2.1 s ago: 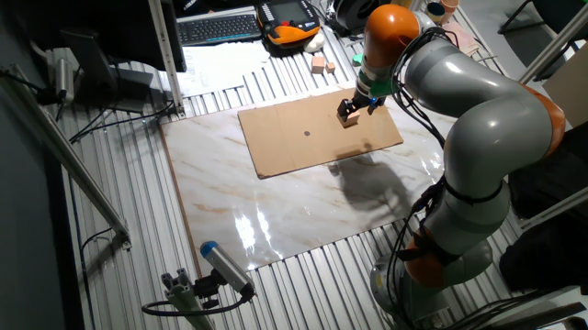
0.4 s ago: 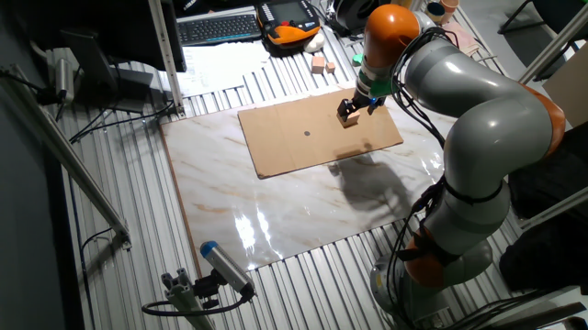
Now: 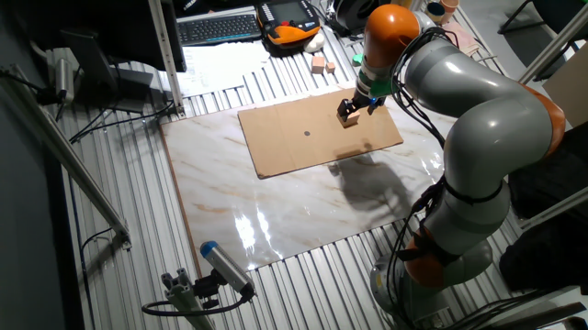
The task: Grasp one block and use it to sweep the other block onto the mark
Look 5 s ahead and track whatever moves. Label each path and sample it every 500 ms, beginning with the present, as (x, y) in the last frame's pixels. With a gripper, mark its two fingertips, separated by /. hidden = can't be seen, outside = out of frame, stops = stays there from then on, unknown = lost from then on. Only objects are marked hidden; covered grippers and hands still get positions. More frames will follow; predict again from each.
gripper: (344, 118)/(367, 112) (344, 118)/(367, 112) (346, 119)/(364, 114) (350, 119)/(359, 117) (355, 118)/(355, 118) stops

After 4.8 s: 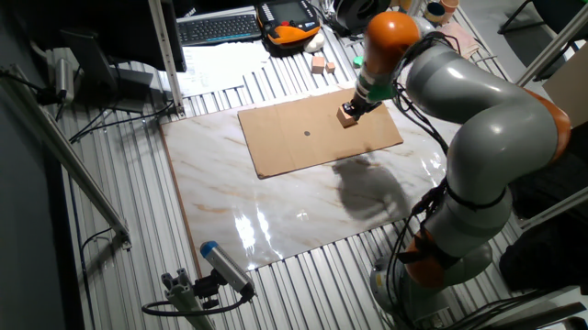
gripper: (354, 117)/(354, 117) (355, 111)/(355, 111) (353, 101)/(353, 101) (349, 102)/(355, 101) (346, 105)/(359, 102) (344, 108)/(361, 104) stops

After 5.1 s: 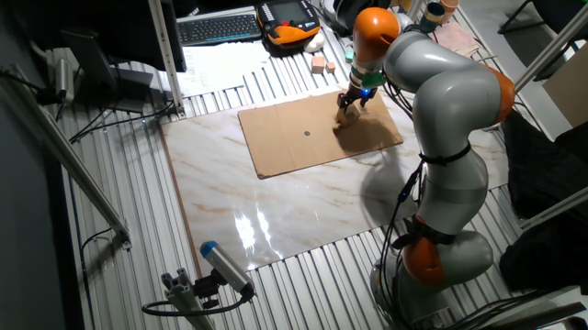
gripper: (343, 110)/(359, 105) (343, 110)/(359, 105) (343, 111)/(359, 105) (341, 112)/(356, 106) (341, 113)/(356, 107) (340, 113)/(355, 108) (341, 113)/(354, 109) (340, 114)/(353, 109) (338, 115)/(351, 110) stops

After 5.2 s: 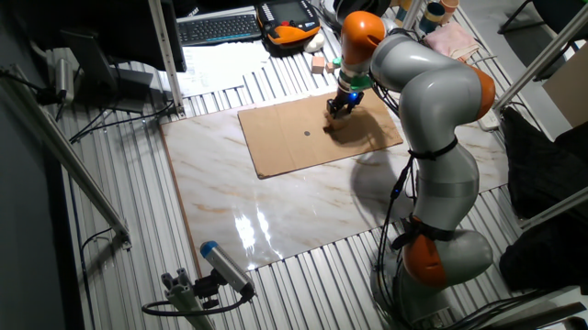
wooden block: (338, 119) (335, 121) (332, 124) (328, 126) (326, 127) (323, 129) (322, 130) stops
gripper: (333, 116)/(345, 112) (330, 118)/(343, 114) (327, 120)/(340, 116) (323, 122)/(337, 118) (320, 124)/(334, 120) (317, 125)/(331, 122) (314, 127)/(329, 124) stops

